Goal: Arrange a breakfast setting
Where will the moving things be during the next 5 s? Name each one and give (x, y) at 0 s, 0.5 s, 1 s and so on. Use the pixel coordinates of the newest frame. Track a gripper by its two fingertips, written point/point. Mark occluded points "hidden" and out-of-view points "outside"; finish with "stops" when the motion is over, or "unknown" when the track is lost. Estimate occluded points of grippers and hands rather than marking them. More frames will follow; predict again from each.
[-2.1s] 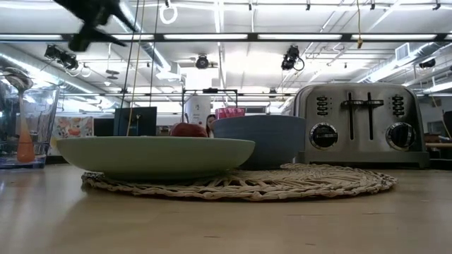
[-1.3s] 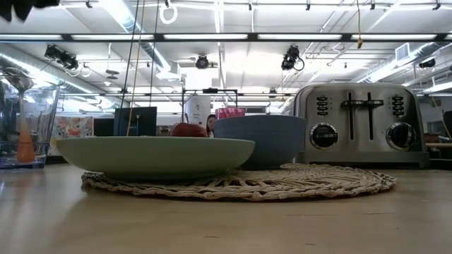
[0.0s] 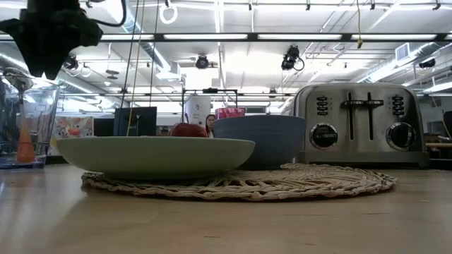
clear plastic cup: (25, 125) (25, 125) (33, 121) (60, 124) (86, 128) (97, 129) (97, 129) (97, 129) (97, 129) (92, 129) (85, 130)
spoon with orange handle: (23, 116) (23, 116) (32, 113) (60, 117) (87, 121) (97, 123) (97, 123) (97, 123) (97, 123) (97, 114) (96, 102)
robot's left gripper: (35, 78)/(49, 79) (33, 100)/(45, 101) (48, 102)/(49, 102) (94, 101)/(95, 101) (101, 113)/(102, 112) (99, 107)/(104, 106) (104, 75)/(108, 71) (72, 68)/(87, 63) (82, 100)/(99, 94) (103, 99)/(115, 92) (109, 93)/(112, 92)

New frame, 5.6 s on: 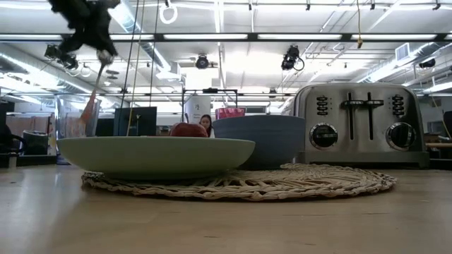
spoon with orange handle: (95, 88) hidden hidden hidden hidden hidden hidden hidden hidden hidden (378, 69)
robot's left gripper: (114, 57)/(116, 56) outside outside outside outside outside outside outside outside outside outside
robot's right gripper: outside outside outside outside outside outside outside outside outside outside (355, 62)/(356, 62)

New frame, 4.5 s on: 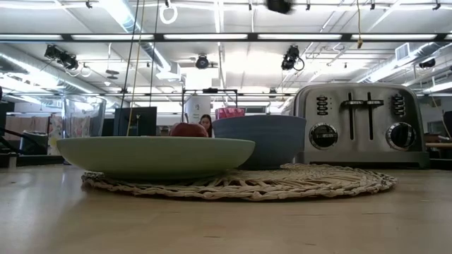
spoon with orange handle: hidden (378, 69) (368, 103) (351, 127) (343, 142) (338, 163) (337, 167) stops
robot's right gripper: outside (355, 62)/(356, 62) (354, 135)/(355, 135) (337, 146)/(337, 147) (327, 159)/(327, 159) (321, 168)/(330, 170) (326, 144)/(335, 146) (285, 48)/(291, 51) (265, 48)/(271, 51) (262, 42)/(263, 49) outside

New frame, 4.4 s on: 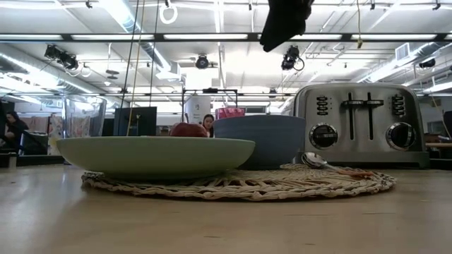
red and white cereal box: hidden hidden hidden hidden (17, 86) (28, 89) (34, 86) (36, 72) (38, 64) hidden hidden
robot's right gripper: (261, 46)/(265, 52) outside outside outside outside/(60, 6) outside/(1, 20) outside outside outside outside outside

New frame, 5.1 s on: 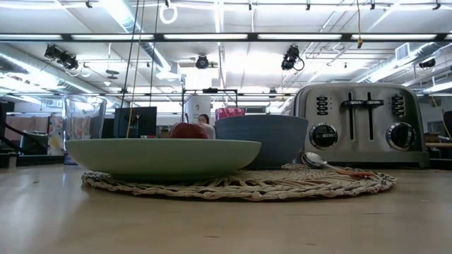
red and white cereal box: hidden hidden hidden hidden hidden hidden hidden hidden (344, 13) (373, 30) (369, 43)
robot's right gripper: outside outside outside outside outside outside outside outside outside outside/(421, 27) outside

